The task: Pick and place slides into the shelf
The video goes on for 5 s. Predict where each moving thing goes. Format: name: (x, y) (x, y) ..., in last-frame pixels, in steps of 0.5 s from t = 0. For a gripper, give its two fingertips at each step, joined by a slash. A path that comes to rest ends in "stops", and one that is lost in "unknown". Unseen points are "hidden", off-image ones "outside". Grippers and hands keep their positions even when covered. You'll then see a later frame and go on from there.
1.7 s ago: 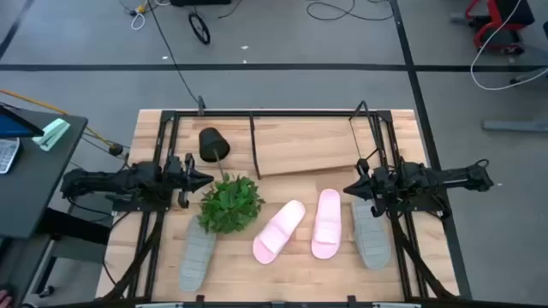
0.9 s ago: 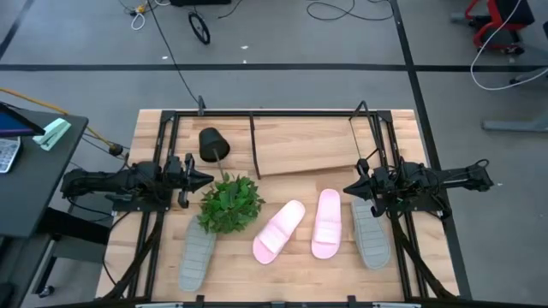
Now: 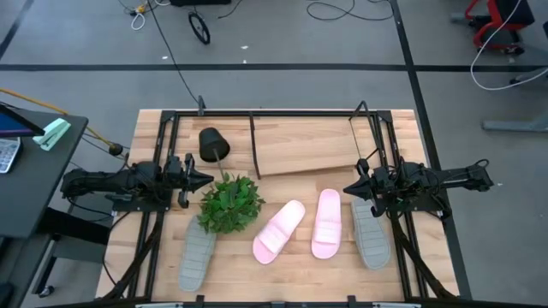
robot's left gripper: (213, 178)/(213, 180) (213, 178)/(213, 180) (213, 178)/(213, 180) (213, 179)/(213, 180) (213, 178)/(213, 180) (213, 178)/(213, 180) (213, 178)/(213, 180) (213, 178)/(213, 179) (211, 177)/(211, 178) (181, 167)/(181, 167) (190, 163)/(190, 164)
robot's right gripper: (343, 192)/(343, 191) (343, 192)/(343, 191) (343, 192)/(343, 191) (343, 192)/(343, 191) (343, 192)/(343, 191) (343, 190)/(343, 189) (343, 190)/(343, 189) (343, 190)/(343, 189) (343, 183)/(343, 182) (372, 175)/(371, 174) (385, 182)/(384, 182)

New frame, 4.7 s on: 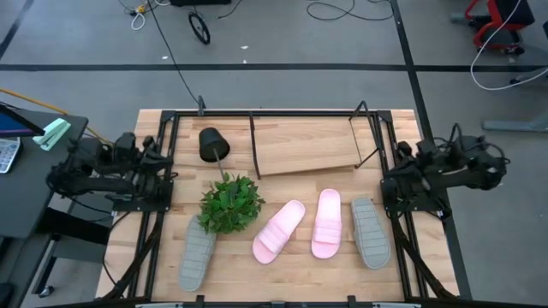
robot's left gripper: (174, 162)/(173, 163) (201, 162)/(201, 163) (214, 155)/(214, 156) (218, 157)/(218, 158) (218, 158)/(218, 160) (215, 162)/(215, 164) stops
robot's right gripper: (385, 176)/(384, 176) (375, 185)/(374, 184) (353, 196)/(353, 195) (346, 207)/(346, 206) (334, 217)/(334, 210) (339, 227)/(339, 216) (353, 240)/(352, 228) (360, 247)/(359, 233) (340, 237)/(340, 225) (331, 229)/(331, 219) (330, 231)/(330, 221)

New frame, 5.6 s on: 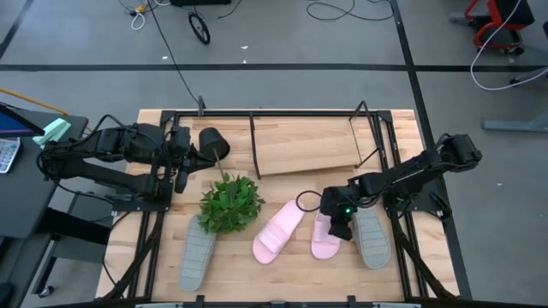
pink slide sandal: (327, 224) (332, 213) (336, 185) (341, 156) (343, 147) (344, 143) stops
robot's left gripper: (215, 163)/(215, 164) (215, 163)/(215, 165) (215, 163)/(215, 165) (215, 163)/(215, 164) (215, 163)/(215, 164) (215, 163)/(215, 164) (215, 163)/(215, 164) (215, 163)/(215, 164) (215, 163)/(215, 164) (215, 159)/(215, 159) (214, 143)/(214, 143)
robot's right gripper: (329, 235)/(329, 233) (335, 225)/(335, 225) (338, 196)/(338, 196) (344, 167)/(344, 167) (345, 157)/(345, 157) (347, 145)/(347, 145) (351, 150)/(351, 150) (349, 151)/(349, 150) (347, 150)/(347, 150) stops

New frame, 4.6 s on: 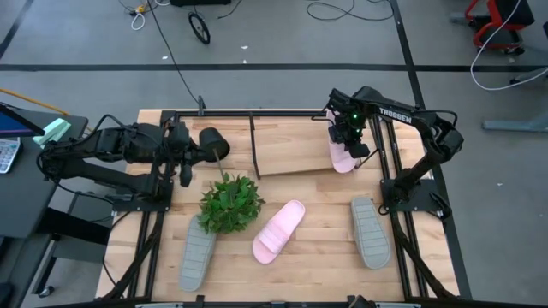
robot's left gripper: (215, 153)/(215, 154) (215, 143)/(215, 144) (220, 146)/(221, 147) (221, 147)/(221, 148) (221, 147)/(221, 147) (221, 147)/(221, 147) (221, 147)/(221, 148) (221, 148)/(222, 149) (221, 148)/(222, 149) (222, 152)/(222, 153) (223, 170)/(223, 171)
robot's right gripper: (344, 151)/(344, 150) (344, 151)/(344, 150) (345, 150)/(345, 149) (345, 155)/(345, 154) (344, 155)/(343, 151) (344, 153)/(342, 145) (347, 154)/(345, 143) (347, 149)/(345, 136) (337, 147)/(335, 134) (311, 184)/(311, 171) (308, 205)/(312, 191)

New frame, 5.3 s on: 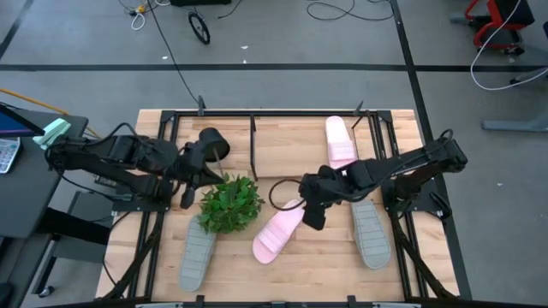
pink slide sandal: (279, 232) (279, 232) (279, 232) (279, 232) (279, 231) (285, 229) (303, 225) (315, 213) (321, 196) (319, 175) (318, 155)
robot's left gripper: (223, 182)/(223, 183) (226, 195)/(226, 196) (229, 204)/(229, 205) (229, 204)/(229, 205) (229, 204)/(229, 204) (229, 204)/(229, 205) (230, 203)/(229, 205) (238, 196)/(237, 197) (258, 191)/(258, 193) (258, 161)/(258, 162) (255, 152)/(255, 152)
robot's right gripper: (302, 209)/(307, 196) (285, 228)/(291, 217) (280, 224)/(286, 216) (271, 234)/(277, 226) (272, 235)/(273, 233) (280, 234)/(280, 233) (298, 230)/(299, 230) (321, 221)/(321, 220) (317, 199)/(317, 198) (315, 172)/(315, 171) (316, 154)/(316, 154)

